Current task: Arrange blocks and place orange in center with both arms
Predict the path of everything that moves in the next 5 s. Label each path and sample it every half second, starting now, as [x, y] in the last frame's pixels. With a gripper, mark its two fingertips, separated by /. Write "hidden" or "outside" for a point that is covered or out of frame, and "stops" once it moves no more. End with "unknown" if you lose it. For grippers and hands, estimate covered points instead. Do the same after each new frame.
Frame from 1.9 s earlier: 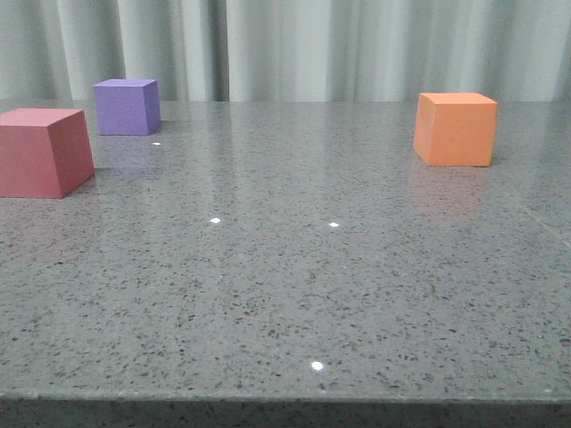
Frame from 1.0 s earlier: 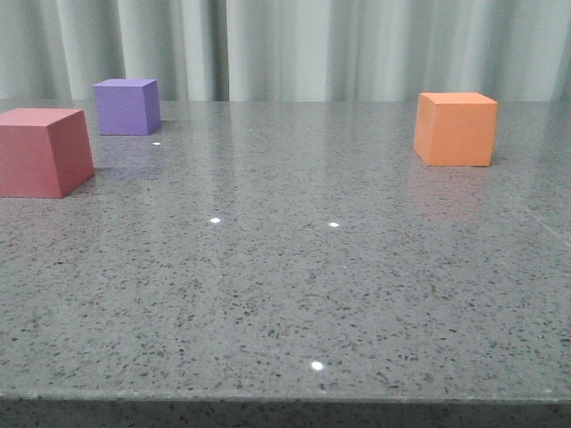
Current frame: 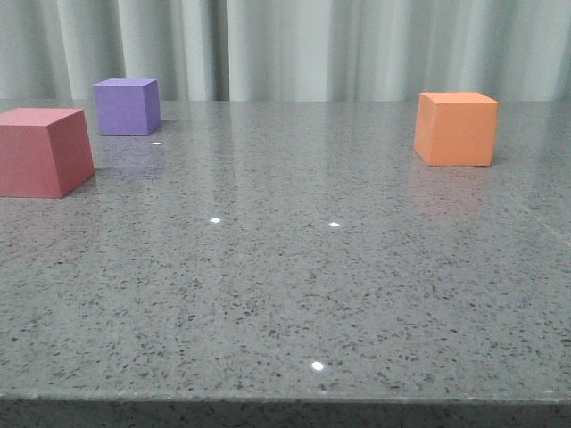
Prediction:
orange block: [456, 128] [456, 128] [456, 128] [456, 128] [461, 128] [381, 93] [285, 101] [255, 123] stops
robot's right gripper: outside outside [480, 2]/[549, 15] [442, 73]/[503, 78] [439, 115]/[490, 118] [368, 67]/[414, 74] [243, 100]/[288, 105] [237, 112]/[286, 116] [234, 74]/[296, 81] outside outside

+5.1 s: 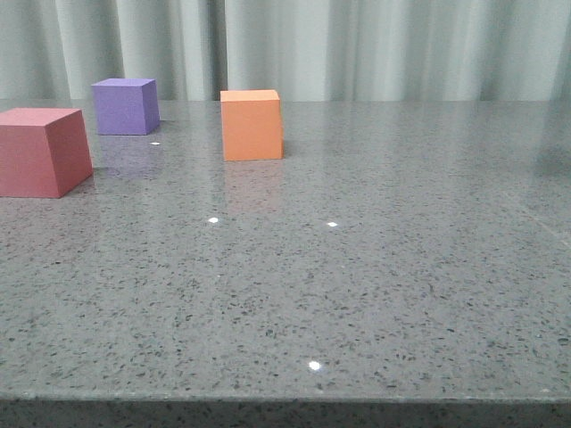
robot's left gripper: outside outside outside outside outside outside outside outside outside outside [213, 34]/[271, 22]

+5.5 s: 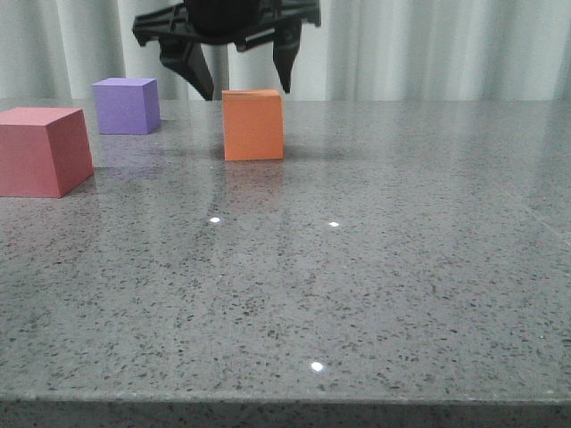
orange block: [252, 125] [253, 124] [236, 76] [133, 9] [77, 53] [85, 106] [92, 120] stops
robot's left gripper: [220, 83]/[275, 75] [234, 102]/[277, 96] [225, 69]/[262, 66] outside [56, 40]/[94, 34] [71, 89]/[107, 83] [75, 102]/[111, 98] [58, 103]/[119, 96] outside outside outside

